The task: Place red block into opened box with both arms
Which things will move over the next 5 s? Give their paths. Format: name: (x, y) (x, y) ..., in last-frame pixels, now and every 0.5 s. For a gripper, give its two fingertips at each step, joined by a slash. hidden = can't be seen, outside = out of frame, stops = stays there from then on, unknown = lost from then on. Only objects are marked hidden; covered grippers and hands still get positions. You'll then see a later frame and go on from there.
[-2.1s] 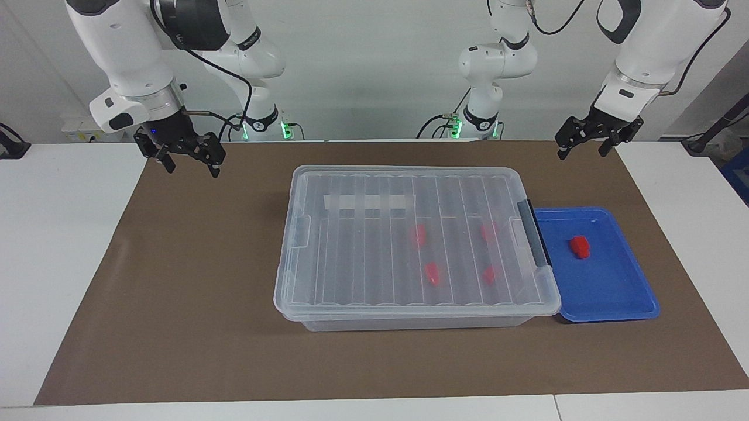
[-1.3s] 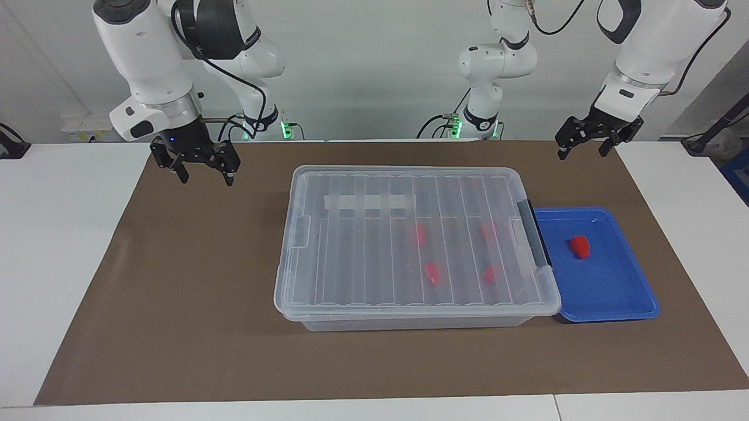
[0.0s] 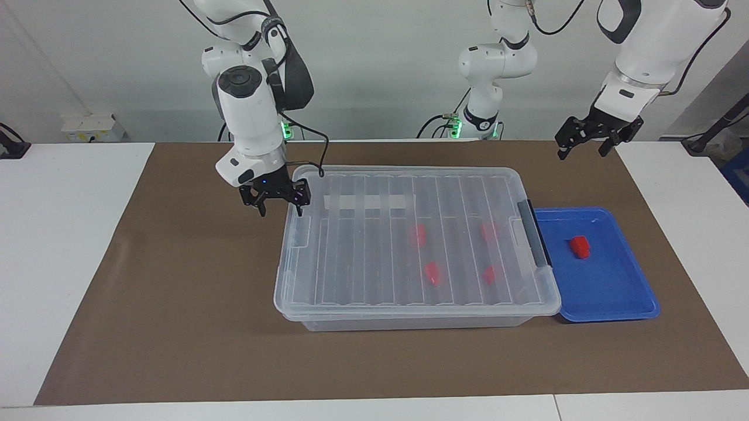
clear plastic box lid: (413, 239) (412, 239) (382, 239) (351, 240) (327, 239) (310, 239) (303, 239) stops
red block: (579, 247) (579, 247) (579, 247) (579, 247) (579, 247) (580, 247) (592, 236) (617, 209) (563, 202) (498, 226) (473, 234)
robot's left gripper: (564, 156)/(602, 153) (564, 156)/(602, 153) (580, 165)/(617, 161) (603, 218)/(636, 213) (577, 243)/(605, 239) (569, 248)/(597, 245) (579, 247)/(590, 246) (609, 207)/(620, 205) (555, 203)/(563, 197) (486, 229)/(493, 223) (464, 237)/(471, 231)
robot's right gripper: (265, 214)/(299, 214) (260, 213)/(294, 214) (226, 213)/(261, 214) (201, 216)/(238, 214) (176, 217)/(214, 214) (158, 217)/(196, 213) (153, 216)/(192, 212) (152, 200)/(193, 201) (163, 170)/(205, 175) (167, 162)/(209, 168) (165, 162)/(206, 168)

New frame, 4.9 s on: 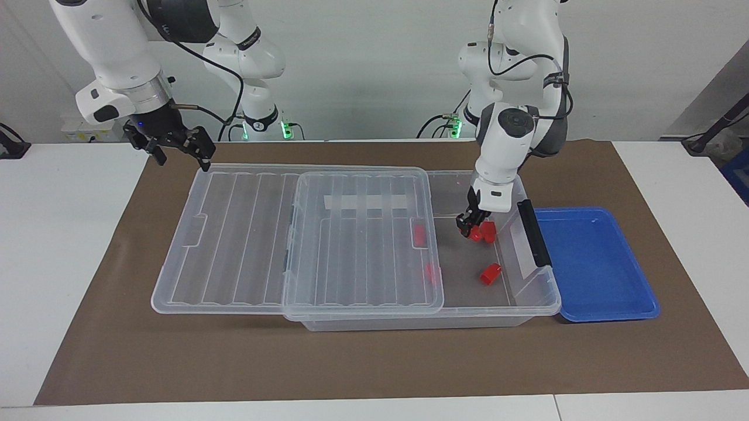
clear plastic box lid: (303, 239) (303, 239) (303, 239) (303, 239) (303, 239) (303, 239) (303, 239) (337, 239) (389, 239) (409, 239) (412, 239)
red block: (474, 233) (467, 241) stops
robot's left gripper: (466, 235)/(473, 229) (458, 245)/(466, 239) (455, 247)/(467, 239) (479, 234)/(500, 215) (586, 176)/(617, 165) (602, 164)/(636, 156) (603, 146)/(639, 139) (599, 149)/(634, 142) (595, 152)/(630, 145) (590, 152)/(625, 145) (584, 152)/(620, 147)
robot's right gripper: (165, 162)/(206, 168) (163, 162)/(204, 168) (163, 166)/(198, 171) (183, 185)/(184, 185) (169, 207)/(170, 207) (165, 216)/(165, 216) (175, 224)/(176, 224) (209, 222)/(209, 222) (267, 214)/(267, 214) (284, 211)/(284, 211) (277, 210)/(278, 210)

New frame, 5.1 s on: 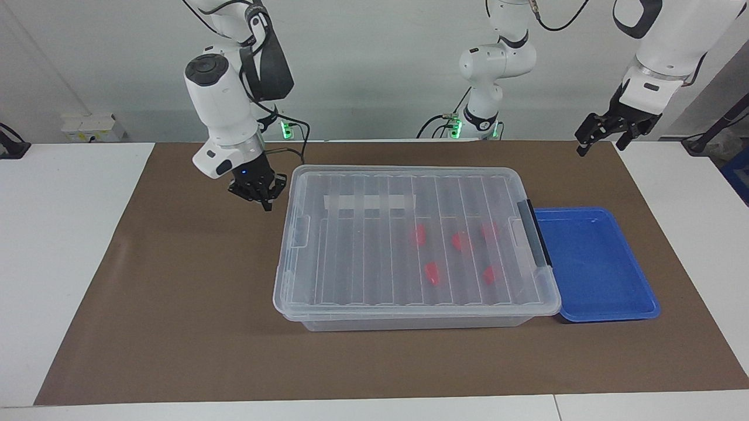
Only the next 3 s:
robot's right gripper: (266, 208)/(266, 208) (218, 201)/(238, 202) (193, 175)/(234, 179) (182, 158)/(223, 163) stops

